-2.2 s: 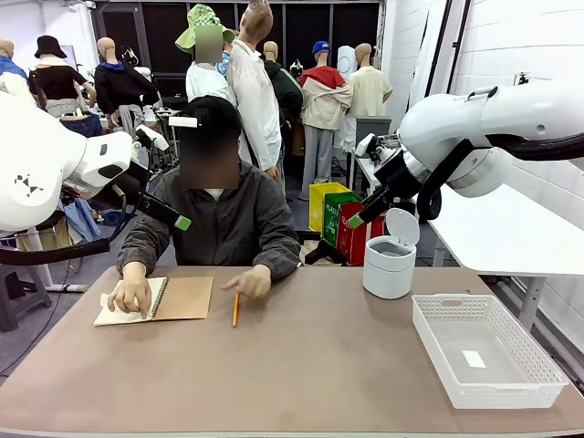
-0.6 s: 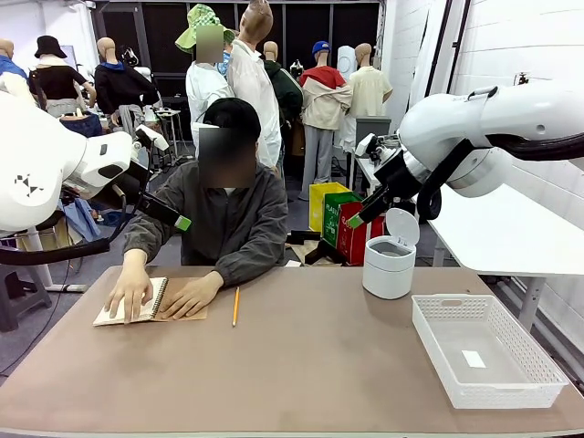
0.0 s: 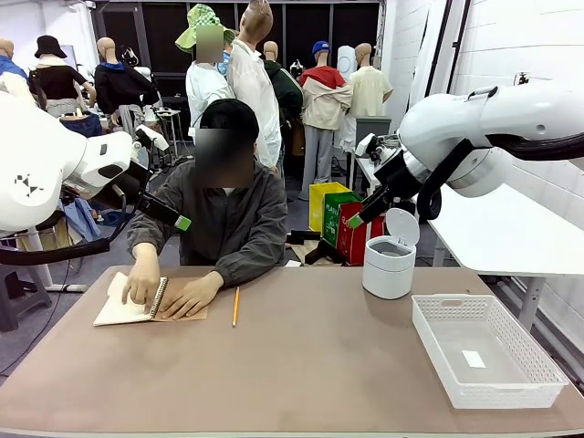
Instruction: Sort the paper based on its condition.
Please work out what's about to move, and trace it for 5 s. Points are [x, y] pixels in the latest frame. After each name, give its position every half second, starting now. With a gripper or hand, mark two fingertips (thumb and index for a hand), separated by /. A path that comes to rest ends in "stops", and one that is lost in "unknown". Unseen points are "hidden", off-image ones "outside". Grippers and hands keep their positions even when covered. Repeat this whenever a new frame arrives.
white sheet of notebook paper: [134, 295] [144, 279] [163, 253] [177, 235] [176, 247] [177, 252] [181, 246] [193, 237] [217, 243] [270, 254] [295, 266]
hand on the left: [151, 300]/[147, 313] [169, 284]/[161, 296] [177, 246]/[174, 255] [181, 218]/[184, 224] [174, 230]/[180, 236] [174, 239]/[181, 245] [173, 234]/[179, 240] [173, 226]/[177, 233] [172, 240]/[176, 248] [168, 274]/[172, 283] [168, 282]/[174, 293]
hand on the right: [173, 293]/[159, 310] [173, 293]/[159, 310] [173, 293]/[159, 310] [174, 292]/[160, 309] [177, 289]/[164, 306] [178, 288]/[166, 305] [193, 270]/[181, 283] [215, 242]/[205, 251] [242, 247]/[233, 256] [278, 254]/[271, 261] [297, 266]/[286, 273]

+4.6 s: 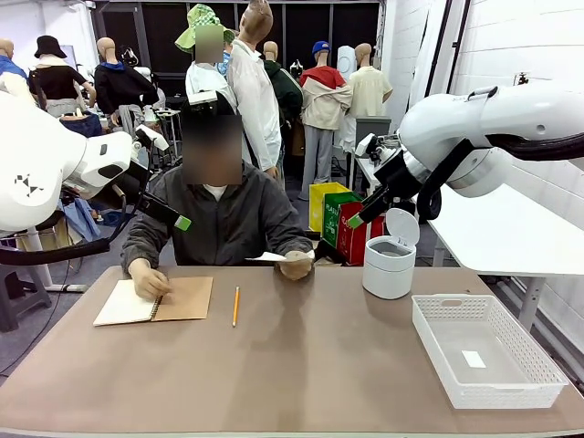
white sheet of notebook paper: [281, 256] [298, 268] [302, 268] [306, 268] [308, 267] [308, 268] [309, 268] stops
hand on the right: [286, 255]/[278, 262] [299, 269]/[288, 276] [302, 269]/[291, 275] [305, 268]/[293, 275] [306, 268]/[294, 275] stops
robot's right gripper: [364, 208]/[351, 224] [364, 208]/[351, 224] [369, 225]/[353, 235] [376, 251]/[360, 255] [376, 249]/[359, 253] [384, 263]/[358, 250] [362, 265]/[344, 236] [357, 275]/[343, 243] [358, 274]/[343, 242] [353, 284]/[340, 250] [349, 288]/[337, 253]

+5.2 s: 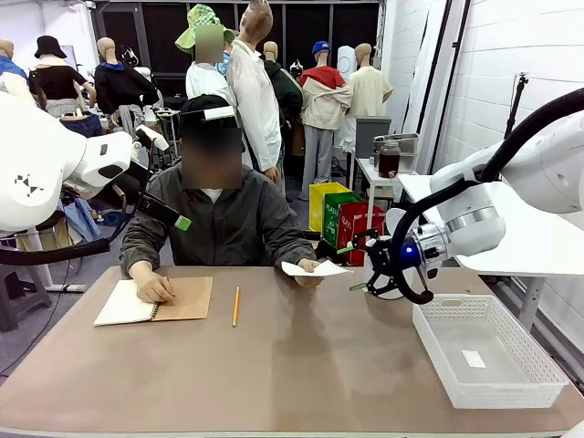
white sheet of notebook paper: [314, 269] [315, 269] [313, 271] [324, 266] [386, 265] [426, 278] [444, 298] [447, 318] [457, 323] [464, 335] [465, 341]
orange pencil: [235, 307] [235, 307] [235, 307] [235, 307] [235, 307] [235, 307] [218, 294] [172, 276] [130, 277] [122, 285] [121, 289]
hand on the left: [168, 282]/[174, 296] [168, 282]/[174, 296] [168, 282]/[174, 296] [168, 282]/[174, 296] [168, 282]/[174, 296] [169, 282]/[175, 296] [177, 279]/[181, 291] [164, 276]/[159, 285] [139, 287]/[136, 294] [139, 296]/[136, 302] [142, 300]/[138, 305]
hand on the right: [309, 270]/[297, 276] [309, 270]/[297, 276] [311, 270]/[299, 277] [308, 266]/[299, 279] [269, 287]/[250, 291] [249, 291]/[241, 290] [223, 283]/[217, 286] [192, 271]/[182, 270] [167, 282]/[154, 298] [162, 285]/[149, 306] [162, 283]/[148, 308]
robot's right gripper: [348, 289]/[337, 256] [342, 283]/[336, 264] [338, 274]/[338, 273] [345, 260]/[345, 260] [391, 250]/[391, 250] [435, 265]/[435, 264] [461, 280]/[461, 280] [474, 311]/[473, 311] [486, 320]/[486, 320] [495, 330]/[495, 330] [486, 336]/[486, 336]

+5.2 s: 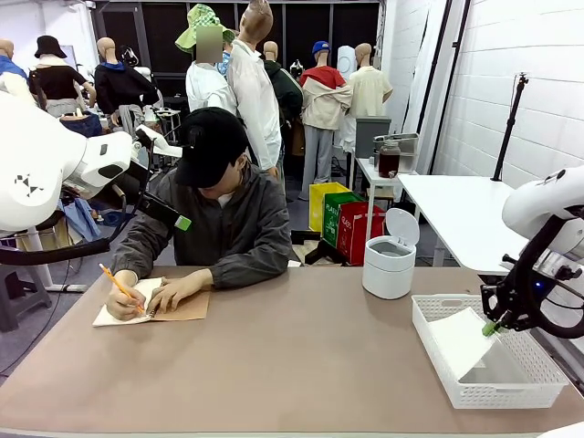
white sheet of notebook paper: [464, 341] [470, 352] stops
hand on the left: [142, 300]/[139, 306] [142, 299]/[139, 306] [142, 300]/[139, 306] [137, 300]/[133, 306] [139, 301]/[134, 308] [138, 301]/[134, 307] [136, 303]/[131, 308] [134, 303]/[130, 308] stops
robot's right gripper: [489, 338]/[486, 336] [513, 341]/[485, 328] [525, 322]/[479, 305] [525, 318]/[478, 302] [525, 319]/[478, 302] [525, 319]/[478, 302] [511, 305]/[467, 288] [458, 257]/[419, 247] [425, 241]/[399, 246] [419, 233]/[405, 246] [419, 232]/[405, 248]

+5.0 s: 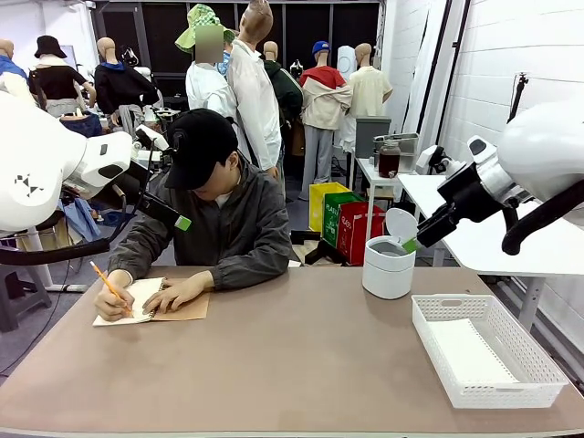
hand on the left: [131, 302]/[126, 308] [130, 302]/[126, 308] [128, 303]/[122, 308] [125, 301]/[120, 307] [122, 301]/[118, 307] [125, 301]/[122, 309] [126, 300]/[123, 309] [126, 300]/[123, 308] [125, 300]/[122, 308] [124, 299]/[121, 308] [119, 299]/[116, 308]

